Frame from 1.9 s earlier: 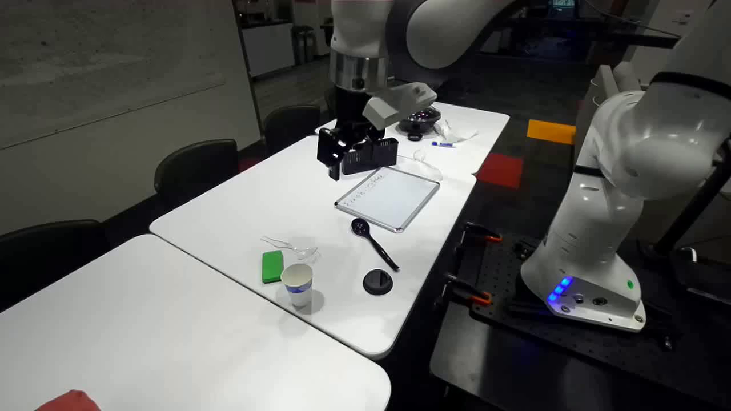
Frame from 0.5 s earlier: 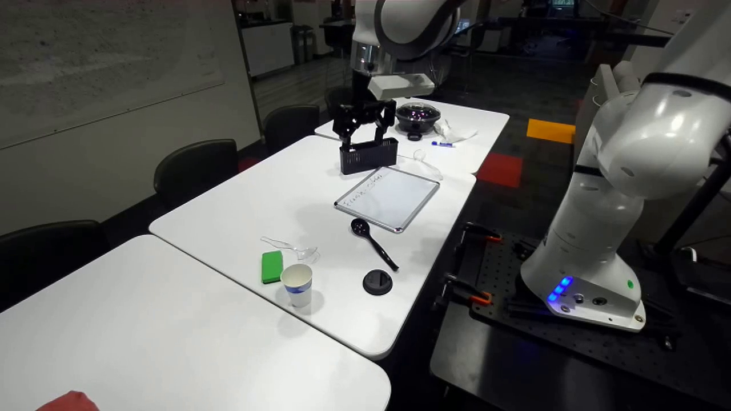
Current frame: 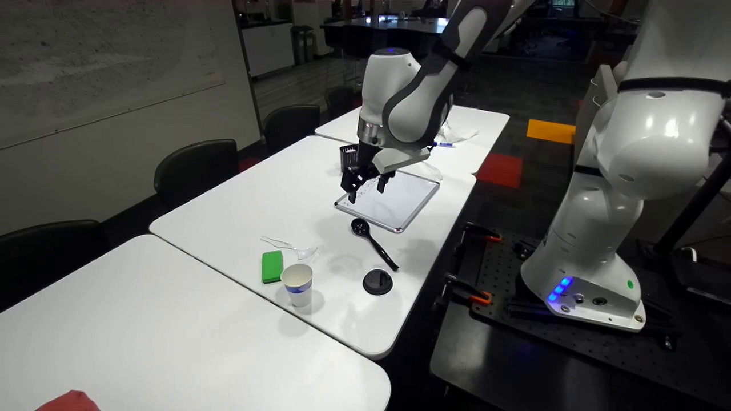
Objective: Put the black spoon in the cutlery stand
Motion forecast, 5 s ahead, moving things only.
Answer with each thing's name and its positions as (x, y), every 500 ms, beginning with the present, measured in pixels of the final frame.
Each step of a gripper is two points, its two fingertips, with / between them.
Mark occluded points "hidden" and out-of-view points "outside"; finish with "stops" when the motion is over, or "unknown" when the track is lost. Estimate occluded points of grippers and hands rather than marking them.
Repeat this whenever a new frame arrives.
black spoon: (373, 243) (373, 243) (373, 243) (373, 243) (373, 243) (373, 242) (370, 230) (367, 216) (368, 170) (369, 156) (371, 142)
gripper: (378, 190)/(352, 200) (390, 207)/(365, 217) (390, 210)/(364, 218) (385, 221)/(360, 229) (382, 231)/(358, 240) (375, 239)/(361, 243) (369, 238)/(365, 239) (368, 210)/(363, 211) (366, 165)/(362, 166) (365, 143)/(360, 144) (368, 141)/(364, 142)

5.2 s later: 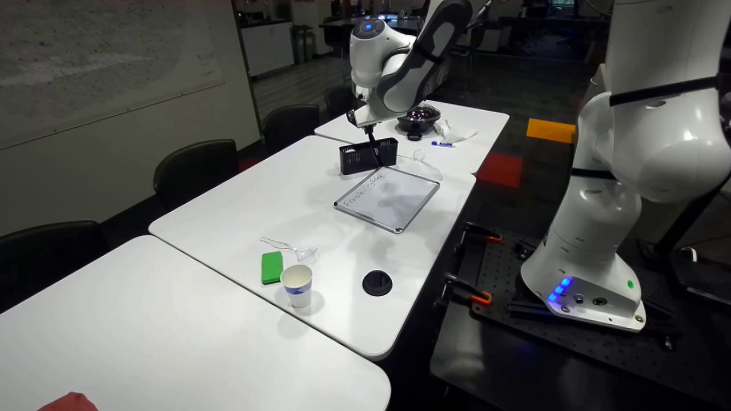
black spoon: (371, 136) (369, 128) (369, 119) (384, 109) (383, 112) (380, 111) (376, 122) (374, 130) stops
gripper: (370, 130)/(365, 132) (368, 111)/(364, 112) (373, 102)/(369, 102) (387, 92)/(383, 92) (384, 96)/(381, 95) (378, 94)/(375, 93) (368, 100)/(365, 99) (365, 110)/(362, 110) stops

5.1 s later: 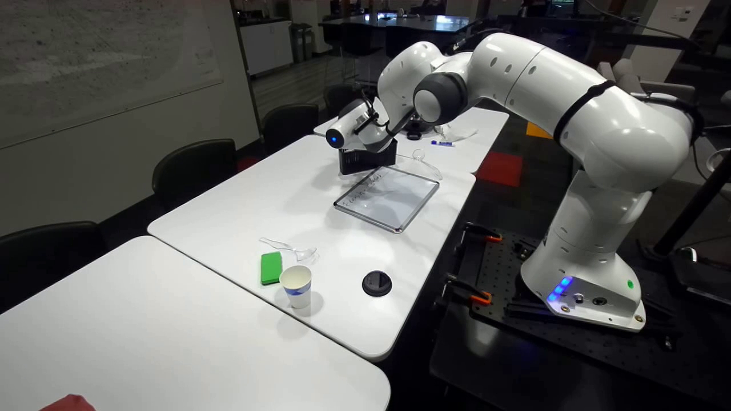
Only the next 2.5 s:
gripper: (369, 113)/(366, 113) (371, 122)/(368, 122) (375, 122)/(365, 123) (377, 108)/(358, 106) (382, 92)/(363, 89) (381, 84)/(362, 82)

